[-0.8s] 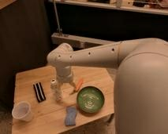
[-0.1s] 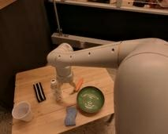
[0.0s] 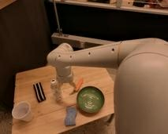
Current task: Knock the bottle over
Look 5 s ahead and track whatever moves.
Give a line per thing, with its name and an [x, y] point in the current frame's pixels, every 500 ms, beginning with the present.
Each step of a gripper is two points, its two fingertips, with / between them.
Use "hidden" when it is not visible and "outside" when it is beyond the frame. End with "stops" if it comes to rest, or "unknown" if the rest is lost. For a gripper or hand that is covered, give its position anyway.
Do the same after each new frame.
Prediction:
small clear plastic bottle: [56, 90] [56, 90] [56, 90] [56, 90] [56, 90] [56, 90] [56, 90] [56, 90] [55, 89] [52, 87] [52, 87]
robot's right gripper: [59, 88]/[75, 86] [59, 88]/[75, 86] [59, 88]/[75, 86] [59, 88]/[75, 86] [59, 88]/[75, 86] [61, 86]/[78, 86] [69, 83]/[75, 84] [62, 88]/[63, 88] [55, 96]/[56, 96] [51, 96]/[52, 96] [53, 92]/[54, 92]

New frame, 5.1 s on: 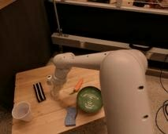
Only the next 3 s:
small clear plastic bottle: [52, 87] [52, 87] [52, 87] [52, 86] [52, 86] [52, 87] [58, 97]
robot's right gripper: [53, 92]/[55, 91] [63, 84]/[64, 84] [58, 74]/[59, 74] [53, 69]/[54, 69] [50, 71]/[51, 71] [47, 75]/[48, 75] [49, 86]/[51, 85]

